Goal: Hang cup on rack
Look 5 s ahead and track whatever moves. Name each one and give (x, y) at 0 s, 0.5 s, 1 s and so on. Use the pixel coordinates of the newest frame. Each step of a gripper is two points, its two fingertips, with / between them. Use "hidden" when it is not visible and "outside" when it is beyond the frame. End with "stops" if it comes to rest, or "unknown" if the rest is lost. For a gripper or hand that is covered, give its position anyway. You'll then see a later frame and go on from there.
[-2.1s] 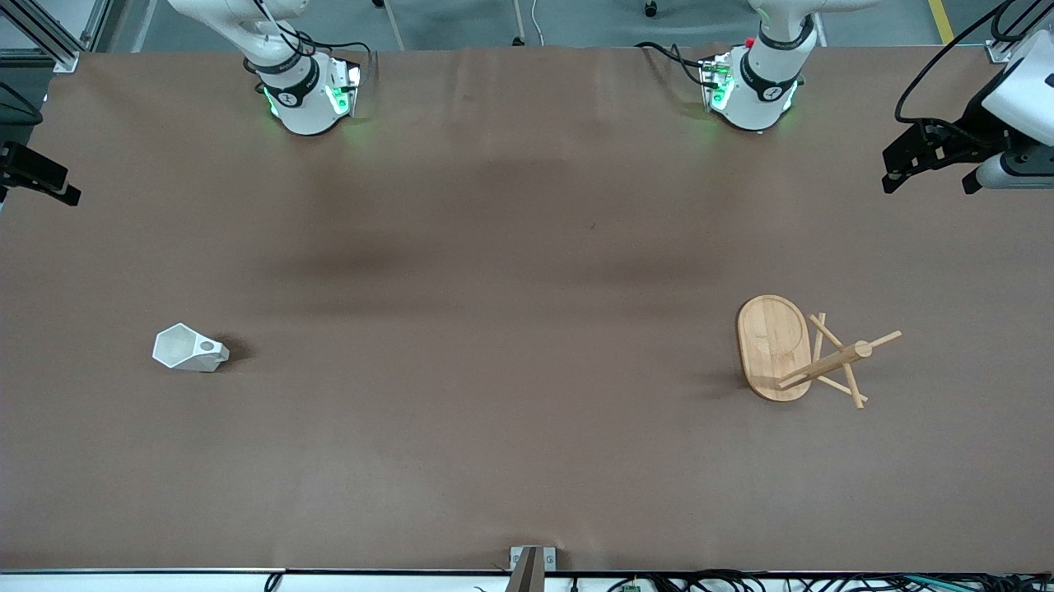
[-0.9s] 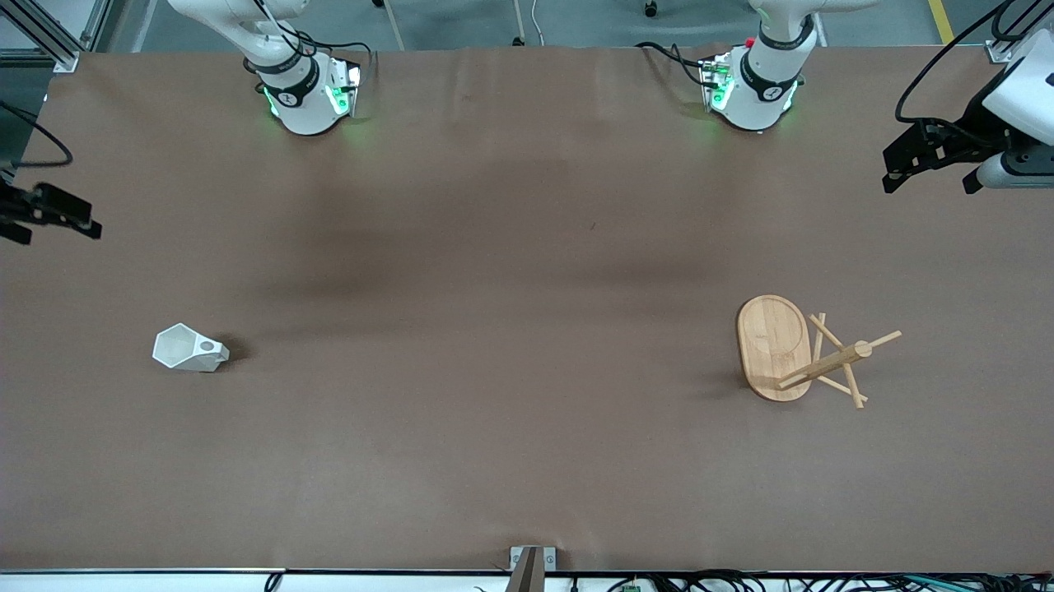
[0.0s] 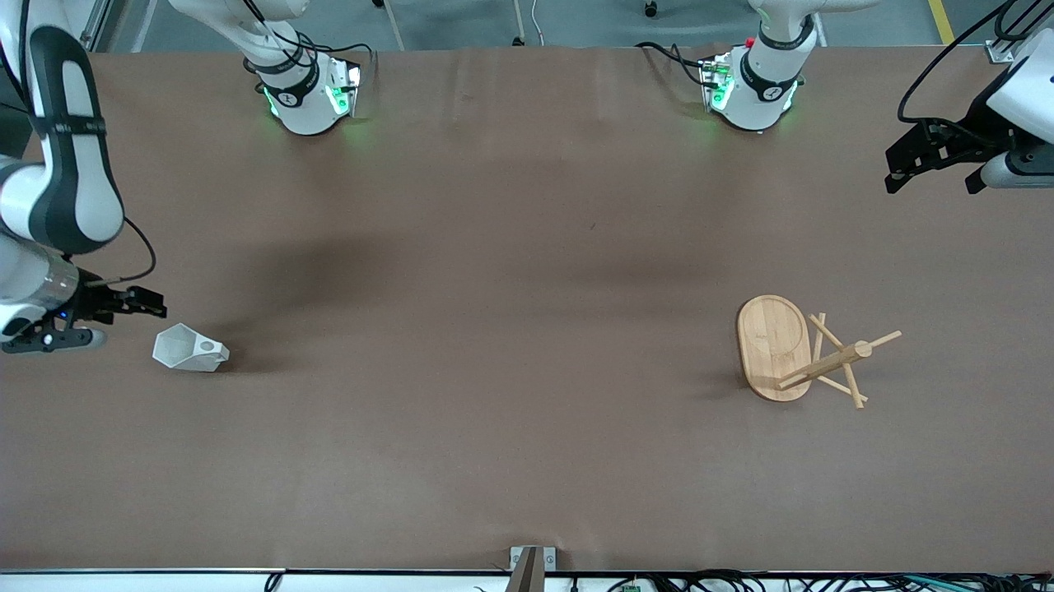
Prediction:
white faceted cup: (189, 349) (189, 349) (189, 349) (193, 342) (212, 309) (287, 275) (380, 244) (452, 217) (484, 212) (509, 189) (520, 175)
robot's left gripper: (891, 188)/(965, 189) (891, 194)/(965, 195) (885, 200)/(960, 202) (883, 201)/(958, 203) (871, 209)/(944, 212) (782, 198)/(848, 216) (635, 180)/(686, 224) (568, 161)/(610, 212) (542, 142)/(579, 194) (531, 139)/(562, 193) (529, 148)/(555, 200)
robot's right gripper: (110, 317)/(159, 311) (131, 341)/(175, 336) (148, 351)/(177, 348) (165, 348)/(168, 348) (173, 319)/(175, 319) (271, 284)/(273, 283) (359, 261)/(360, 259) (436, 235)/(437, 233) (471, 230)/(471, 228) (497, 209)/(497, 207) (515, 193)/(515, 191)

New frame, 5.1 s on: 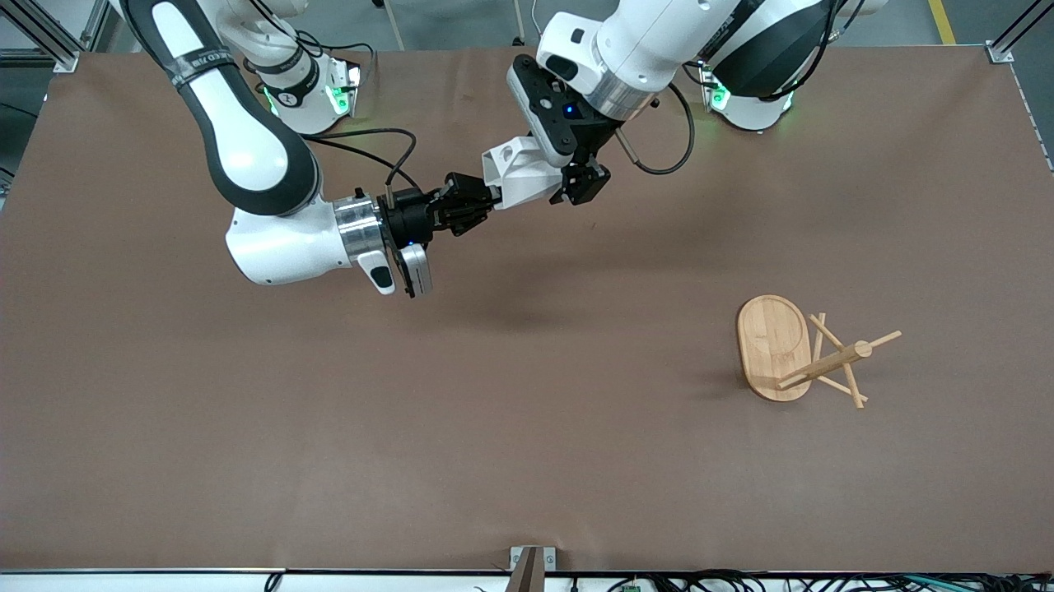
white faceted cup: (522, 173) (525, 176) (544, 192) (600, 231) (712, 270) (752, 285) (767, 295) (764, 301) (768, 303) (776, 306) (783, 308)
robot's left gripper: (528, 147)/(554, 199) (530, 154)/(551, 196) (547, 169)/(571, 212) (598, 198)/(631, 236) (703, 239)/(742, 266) (751, 257)/(790, 274) (754, 266)/(792, 280) (753, 274)/(790, 287) (758, 275)/(795, 291) (771, 278)/(806, 295) (773, 279)/(808, 296)
robot's right gripper: (517, 191)/(517, 190) (518, 193)/(519, 192) (513, 207)/(515, 183) (454, 276)/(464, 249) (334, 309)/(353, 287) (171, 304)/(211, 285) (64, 253)/(127, 238) (13, 187)/(87, 184) (8, 190)/(84, 180) (18, 189)/(88, 190) (22, 197)/(91, 198)

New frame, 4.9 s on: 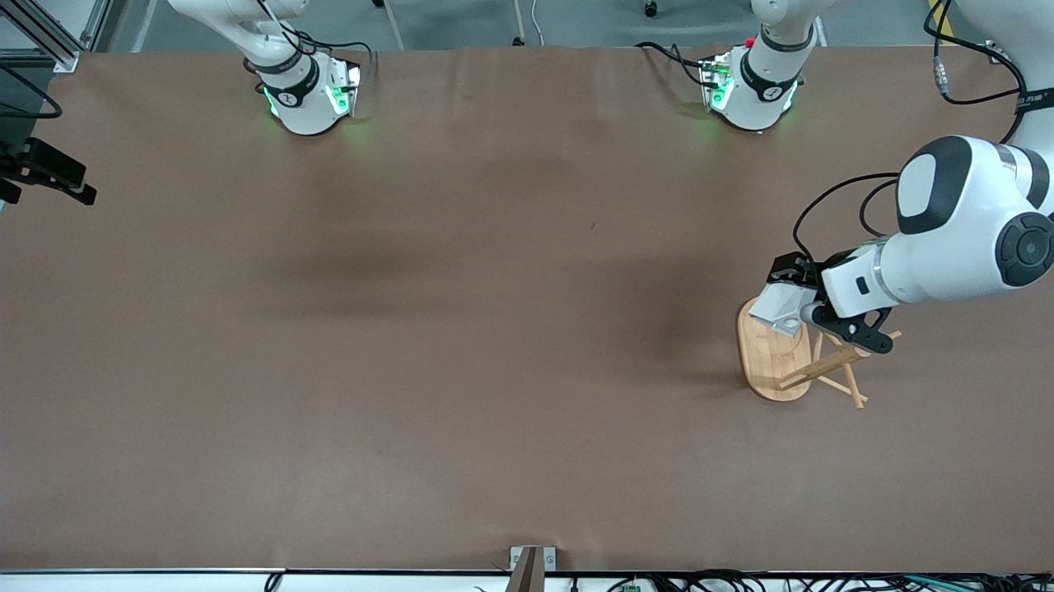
white faceted cup: (781, 307) (792, 311) (803, 319) (806, 328) (806, 338) (807, 347) stops
robot's left gripper: (772, 279)/(808, 296) (784, 282)/(819, 299) (791, 289)/(825, 306) (799, 302)/(835, 319) (800, 304)/(843, 324) (821, 302)/(871, 323) (848, 271)/(910, 288) (859, 240)/(928, 253) (881, 213)/(955, 221) (867, 186)/(939, 193) (874, 182)/(947, 187)

